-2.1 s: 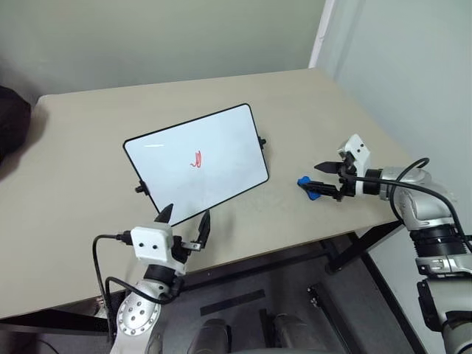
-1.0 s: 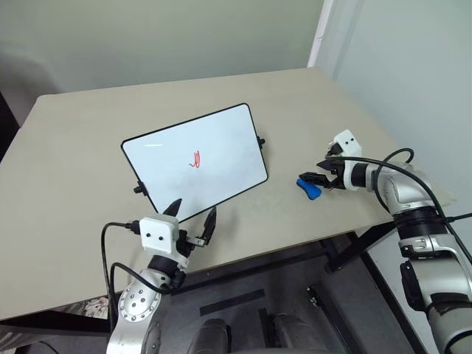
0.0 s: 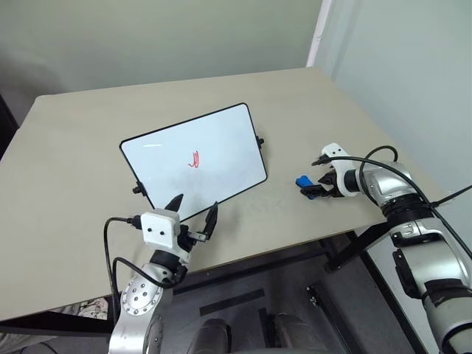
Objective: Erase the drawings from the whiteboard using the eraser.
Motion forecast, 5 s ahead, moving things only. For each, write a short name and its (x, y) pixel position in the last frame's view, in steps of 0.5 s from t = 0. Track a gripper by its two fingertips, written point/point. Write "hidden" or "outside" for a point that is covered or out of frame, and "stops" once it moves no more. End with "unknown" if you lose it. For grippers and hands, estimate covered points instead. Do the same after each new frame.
blue whiteboard eraser: (308, 187) (308, 187) (308, 187) (308, 187) (307, 187) (310, 183) (317, 166) (318, 156) (319, 156) (316, 154) (302, 144)
right gripper: (300, 191)/(318, 181) (298, 191)/(315, 181) (298, 191)/(314, 181) (298, 190)/(312, 182) (303, 188)/(311, 182) (306, 184)/(314, 178) (313, 168)/(321, 162) (314, 158)/(322, 152) (314, 157)/(323, 151) (311, 156)/(320, 150) (297, 145)/(306, 139)

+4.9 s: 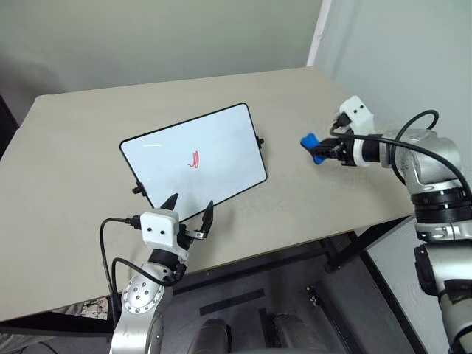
blue whiteboard eraser: (313, 149) (254, 122) (209, 134) (194, 148) (194, 167) (196, 169) (199, 161) (190, 172) (197, 150) (192, 159) (183, 165)
left gripper: (178, 193)/(212, 200) (178, 190)/(212, 197) (173, 193)/(208, 198) (170, 197)/(205, 201) stops
right gripper: (308, 150)/(318, 145) (250, 125)/(259, 119) (205, 137)/(215, 130) (190, 153)/(199, 145) (193, 173)/(200, 164) (195, 174)/(202, 165) (197, 166)/(204, 157) (189, 177)/(195, 167) (194, 156)/(201, 146) (190, 164)/(197, 154) (180, 170)/(188, 160)

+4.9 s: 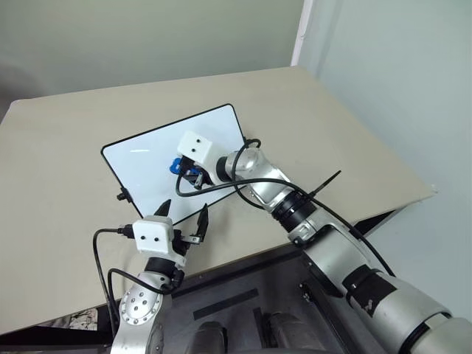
blue whiteboard eraser: (185, 169) (176, 148) (181, 166) (187, 177) (192, 153) (179, 168) (175, 178) (177, 176) (175, 178) (173, 171) (170, 165)
right gripper: (182, 174)/(190, 164) (173, 153)/(180, 144) (178, 171)/(185, 161) (184, 182)/(191, 173) (189, 158)/(195, 148) (176, 173)/(183, 163) (173, 183)/(180, 173) (175, 182)/(182, 172) (173, 183)/(179, 173) (170, 177)/(177, 167) (168, 170)/(175, 161)

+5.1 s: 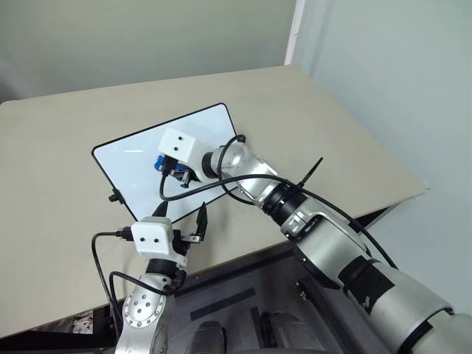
blue whiteboard eraser: (170, 165) (181, 164) (178, 165) (178, 168) (188, 178) (182, 174) (175, 160) (174, 157) (175, 161) (177, 163) (195, 178)
right gripper: (168, 170)/(175, 161) (178, 170)/(185, 160) (176, 170)/(183, 161) (175, 173)/(182, 164) (184, 181)/(192, 174) (178, 178)/(186, 170) (172, 163)/(180, 155) (170, 160)/(178, 153) (171, 163)/(180, 156) (172, 165)/(181, 159) (190, 181)/(200, 175)

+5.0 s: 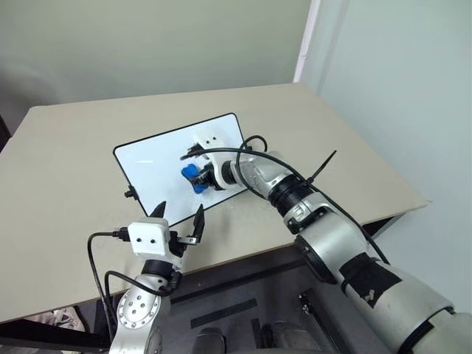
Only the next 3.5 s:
blue whiteboard eraser: (195, 178) (184, 170) (195, 176) (187, 164) (194, 166) (201, 167) (192, 170) (192, 170)
right gripper: (190, 181)/(200, 175) (179, 173)/(188, 166) (191, 178)/(200, 172) (183, 166)/(192, 160) (189, 168)/(198, 162) (197, 170)/(206, 164) (187, 172)/(197, 166) (187, 172)/(197, 166)

